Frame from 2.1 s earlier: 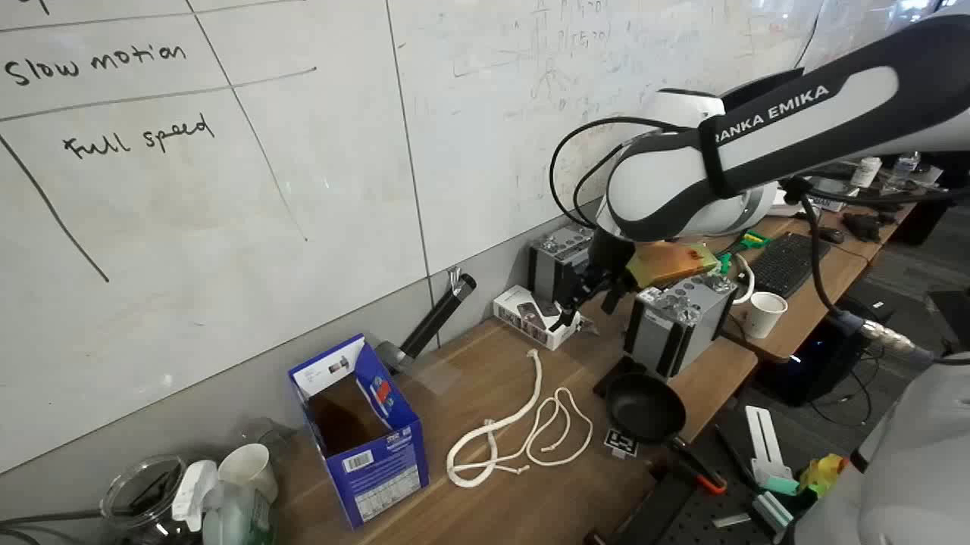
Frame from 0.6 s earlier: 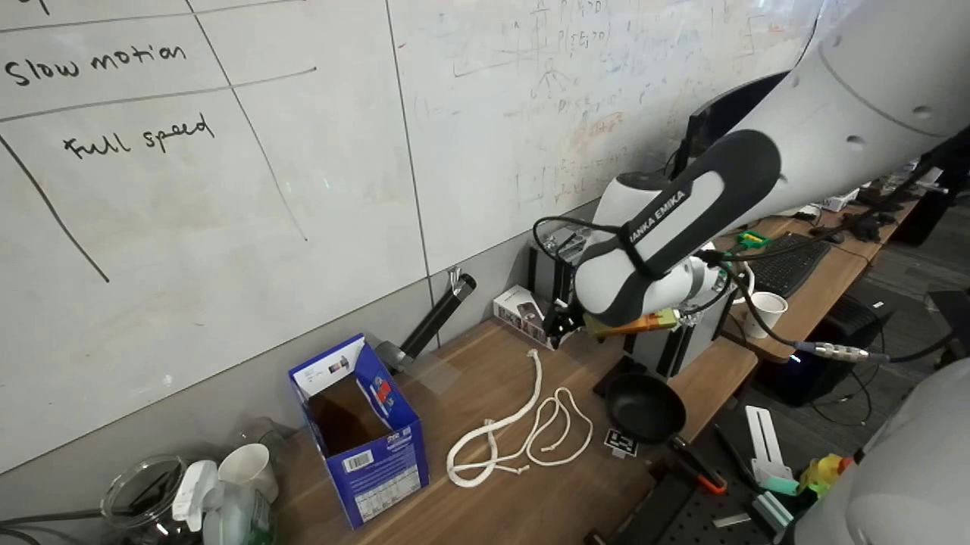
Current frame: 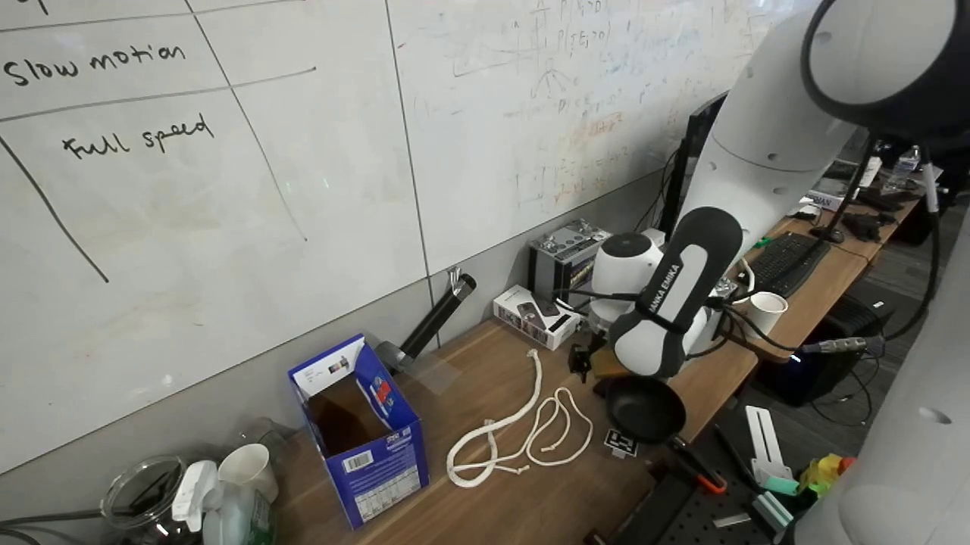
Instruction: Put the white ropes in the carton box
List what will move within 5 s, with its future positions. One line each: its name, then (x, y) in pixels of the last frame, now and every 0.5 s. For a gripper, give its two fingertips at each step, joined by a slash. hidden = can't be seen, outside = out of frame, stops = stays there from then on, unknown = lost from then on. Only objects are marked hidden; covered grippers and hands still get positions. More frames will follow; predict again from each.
gripper: (626, 374)/(584, 379) (614, 419)/(573, 422) (595, 425)/(555, 426) (597, 428)/(558, 429) (594, 434)/(556, 434) (589, 436)/(551, 436) (593, 435)/(555, 438) (596, 438)/(558, 443) (592, 441)/(554, 445) (584, 441)/(546, 442) (565, 441)/(528, 441)

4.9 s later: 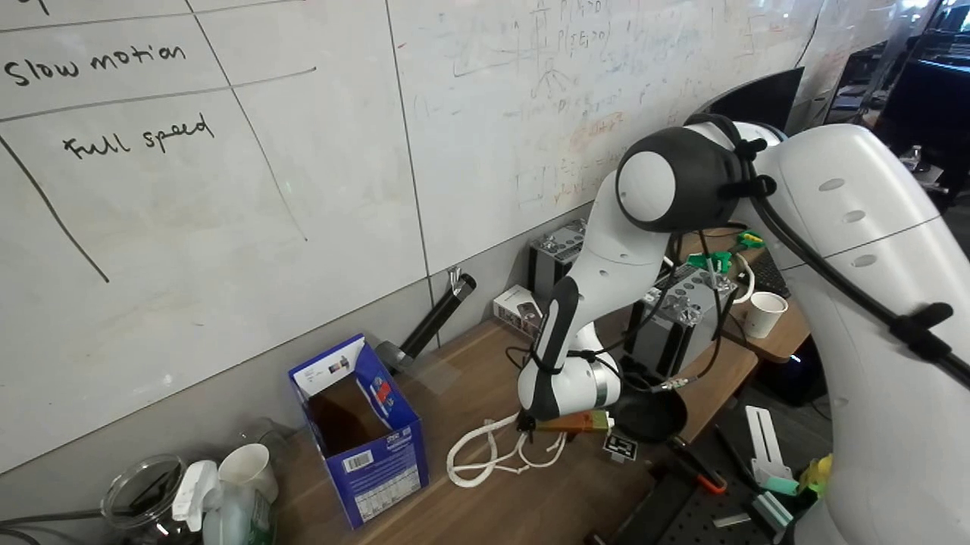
thin white rope: (532, 438) (524, 438) (517, 438) stops
gripper: (569, 441)/(532, 441) (558, 440)/(522, 441) (548, 432)/(512, 430) (547, 428)/(511, 425) (548, 430)/(511, 427) (541, 425)/(505, 419) (541, 420)/(506, 408) stops

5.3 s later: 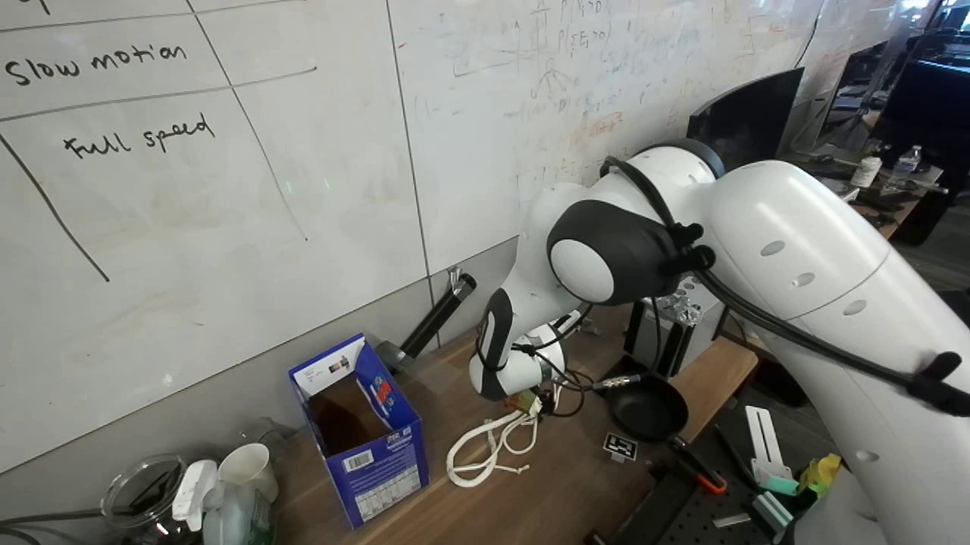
thick white rope: (491, 430) (491, 430) (491, 430) (491, 430) (491, 430) (491, 430) (489, 429) (475, 426) (456, 424) (408, 433) (368, 436)
thin white rope: (512, 441) (512, 441) (512, 441) (512, 440) (509, 436) (508, 434) (505, 432) (485, 425) (462, 419) (418, 419) (382, 415)
gripper: (541, 418)/(509, 404) (540, 415)/(509, 400) (545, 417)/(514, 402) (545, 417)/(515, 402) (536, 412)/(519, 403) (529, 408)/(524, 405) (521, 401)/(515, 399) (488, 380)/(482, 379) (447, 359)/(440, 360) (379, 364)/(371, 366) (338, 361)/(329, 363)

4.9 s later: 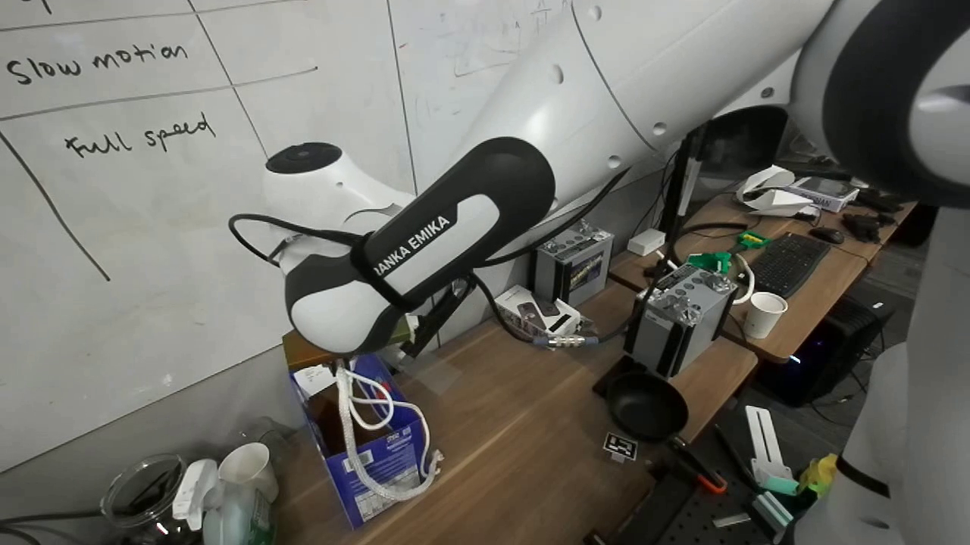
thick white rope: (373, 439) (370, 434) (378, 438) (380, 446) (383, 452) (386, 461) (388, 475) (364, 467) (351, 465) stops
thin white rope: (385, 419) (384, 409) (391, 410) (393, 417) (394, 424) (402, 432) (414, 442) (428, 432) (419, 436) (413, 440) (410, 442)
blue carton box: (361, 431) (361, 431) (361, 431) (361, 431) (361, 431) (365, 430) (371, 428) (379, 422) (373, 422) stops
gripper: (346, 366)/(337, 369) (334, 351)/(326, 354) (354, 353)/(346, 355) (349, 373)/(341, 376) (353, 380)/(345, 382) (362, 393)/(355, 396) (379, 431)/(372, 434) (385, 446)/(379, 448) (381, 451)/(374, 454) (373, 457)/(367, 460) (384, 449)/(357, 463)

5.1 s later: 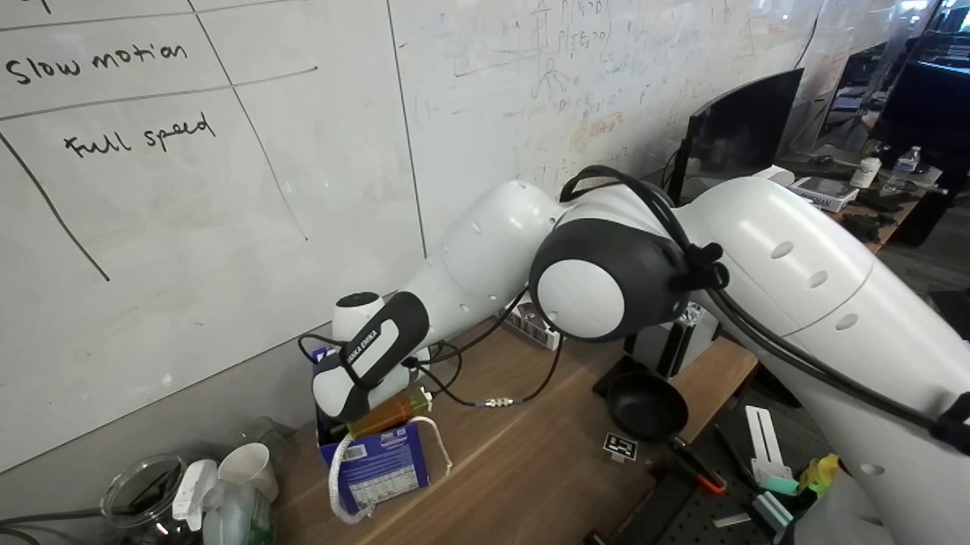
thick white rope: (349, 469) (326, 471) (324, 471) (324, 471) (324, 471) (324, 471) hidden hidden hidden hidden hidden
thin white rope: (409, 442) (395, 455) (394, 456) (394, 456) (394, 456) (394, 456) (394, 456) hidden hidden hidden hidden
gripper: (385, 448)/(356, 462) (379, 422)/(338, 446) (375, 392)/(332, 416) (371, 387)/(322, 409) (382, 417)/(327, 432) (387, 464)/(331, 472) (375, 490)/(317, 497) (354, 499)/(291, 509) (342, 488)/(281, 498) (340, 486)/(281, 497) (332, 483)/(273, 496)

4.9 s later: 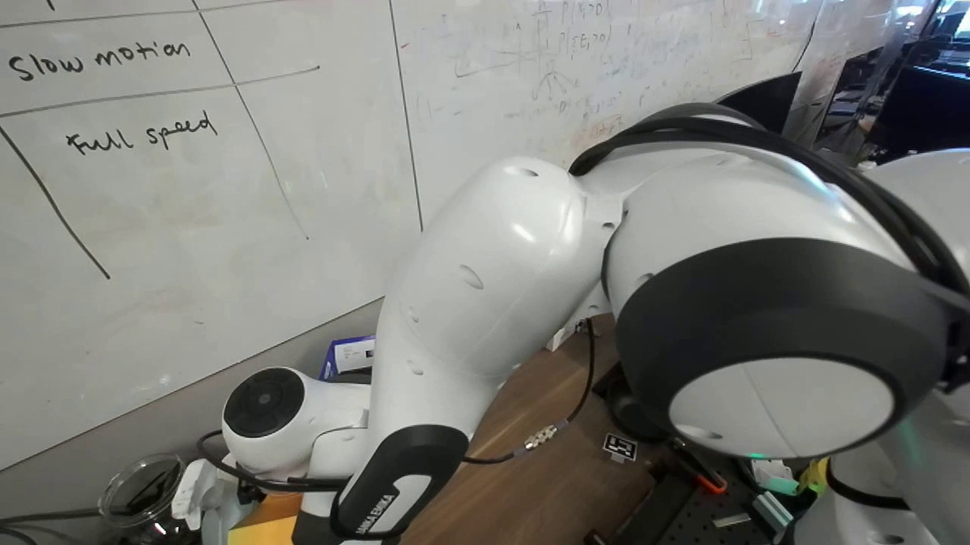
thick white rope: hidden hidden hidden hidden hidden hidden (318, 415) hidden hidden (371, 389) (370, 394)
gripper: (333, 484)/(273, 497) (335, 474)/(277, 487) (340, 469)/(284, 482) (326, 474)/(297, 481) (315, 465)/(312, 466) (310, 402)/(306, 403) (304, 342)/(300, 343) (321, 293)/(317, 293) (343, 301)/(339, 301) (360, 326)/(357, 326) (363, 346)/(360, 346)

